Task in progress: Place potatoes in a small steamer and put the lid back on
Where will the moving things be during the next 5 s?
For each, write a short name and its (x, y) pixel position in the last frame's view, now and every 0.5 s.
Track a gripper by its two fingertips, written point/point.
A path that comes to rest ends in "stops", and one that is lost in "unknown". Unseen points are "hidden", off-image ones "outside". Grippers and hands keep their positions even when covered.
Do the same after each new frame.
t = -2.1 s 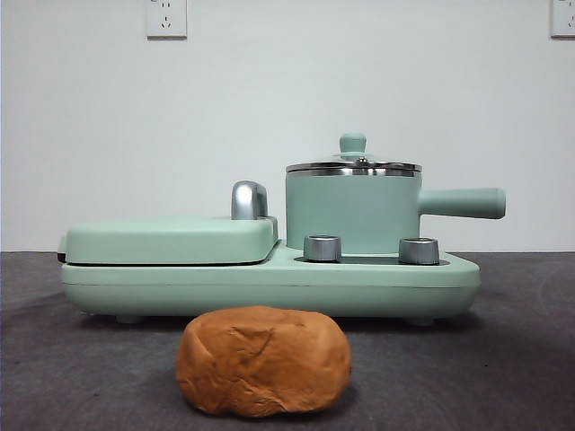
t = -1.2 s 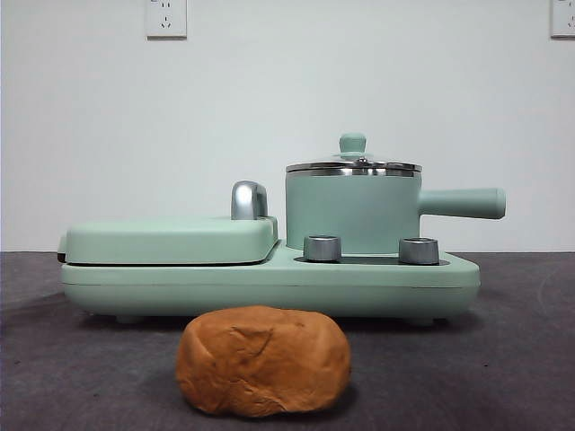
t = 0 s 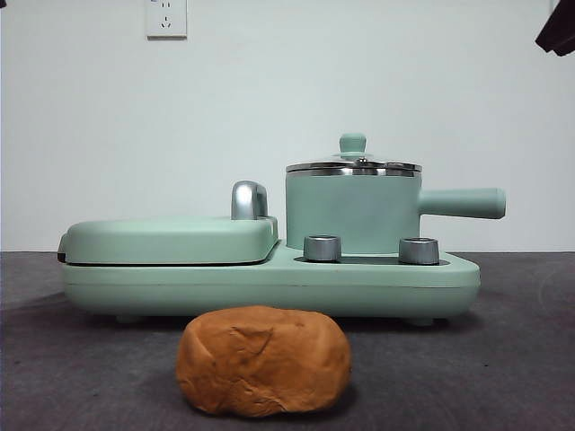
glass lid with green knob: (353, 158) (353, 158) (353, 158) (353, 158) (353, 158) (353, 158) (353, 158) (351, 154) (312, 120) (252, 72) (149, 82)
left gripper: (3, 5)/(4, 2) outside (169, 36)/(206, 22) (271, 90)/(307, 73) (329, 122)/(366, 110) (340, 145)/(379, 140) (347, 151)/(375, 148) (350, 146)/(371, 143) (311, 110)/(334, 107) (253, 59)/(281, 56) (148, 66)/(182, 60)
right gripper: (539, 46)/(560, 55) (536, 46)/(566, 57) (535, 45)/(565, 56) (535, 45)/(565, 56) (535, 45)/(565, 56) (535, 45)/(565, 56) (535, 44)/(566, 56) (535, 44)/(566, 57) (534, 44)/(566, 57) (534, 43)/(565, 57) (510, 50)/(533, 68)

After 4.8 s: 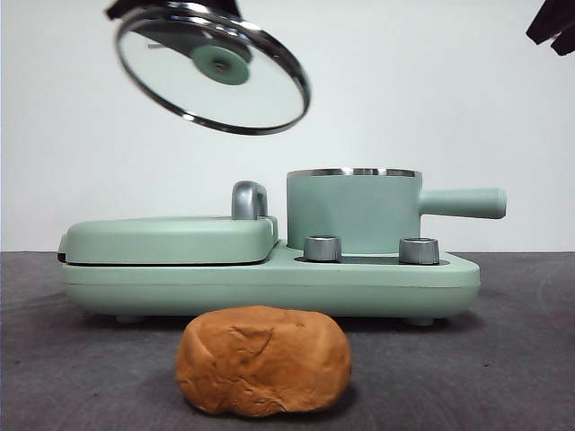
brown potato: (263, 361) (263, 361) (263, 361) (263, 361) (260, 344) (327, 181) (379, 75) (368, 111) (354, 168) hidden hidden
glass lid with green knob: (213, 68) (73, 97) (29, 58) stops
left gripper: (216, 56)/(247, 52) (67, 78)/(103, 69) (16, 31)/(54, 22) (16, 31)/(54, 22) (14, 32)/(52, 23) stops
right gripper: (530, 39)/(559, 54) (484, 65)/(500, 87) (370, 166)/(387, 181) (301, 295)/(325, 295) (279, 350)/(308, 339) (332, 180)/(376, 182) (372, 64)/(419, 74) (361, 103)/(401, 108) (350, 164)/(379, 165) (344, 183)/(374, 184) (365, 100)/(403, 108)

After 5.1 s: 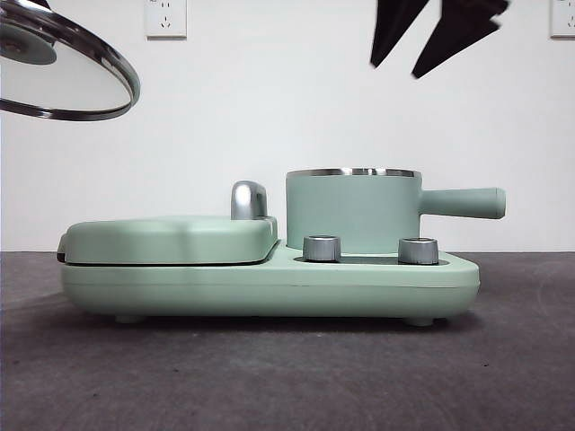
glass lid with green knob: (25, 59) (26, 61) (79, 67) (191, 100) (273, 124) (319, 133) (344, 138) (352, 152) (354, 157) stops
left gripper: (12, 32)/(49, 23) (13, 34)/(50, 25) (70, 45)/(107, 37) (194, 79)/(221, 74) (274, 107)/(297, 102) (318, 121)/(339, 116) (341, 128)/(362, 123) (349, 143)/(370, 139) (351, 150)/(372, 146) (349, 150)/(372, 147) (342, 148)/(371, 145)
right gripper: (374, 66)/(415, 76) (467, 56)/(520, 73) (566, 73)/(573, 90) outside outside outside outside outside outside outside outside

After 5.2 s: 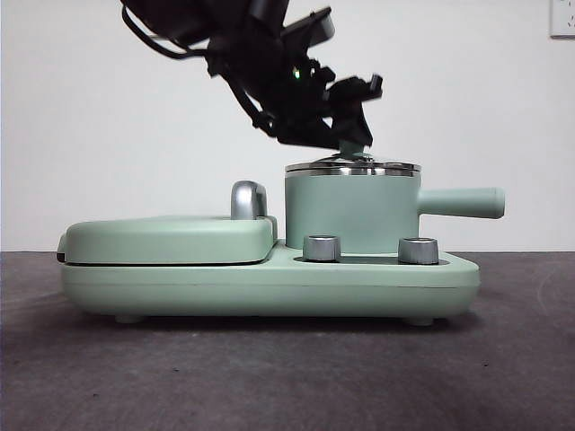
left gripper: (340, 147)/(371, 144) (307, 104)/(335, 95) (244, 70)/(274, 54) (157, 67)/(189, 44) (69, 100)/(104, 77) (47, 103)/(72, 88) (56, 96)/(61, 89) (54, 93)/(60, 87) outside outside outside
right gripper: outside outside outside outside (455, 114)/(506, 136) (423, 130)/(456, 146) (427, 121)/(436, 130) (425, 116)/(434, 125) (425, 115)/(434, 124) (421, 108)/(430, 117) (449, 74)/(457, 83)

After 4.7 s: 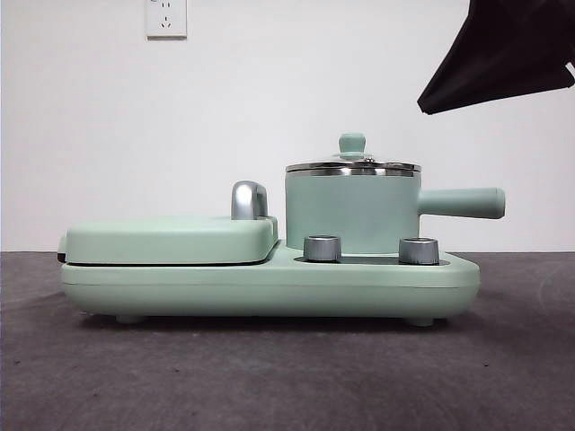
right gripper: (419, 104)/(428, 113) (469, 54)/(476, 63) outside outside outside outside outside outside outside outside outside

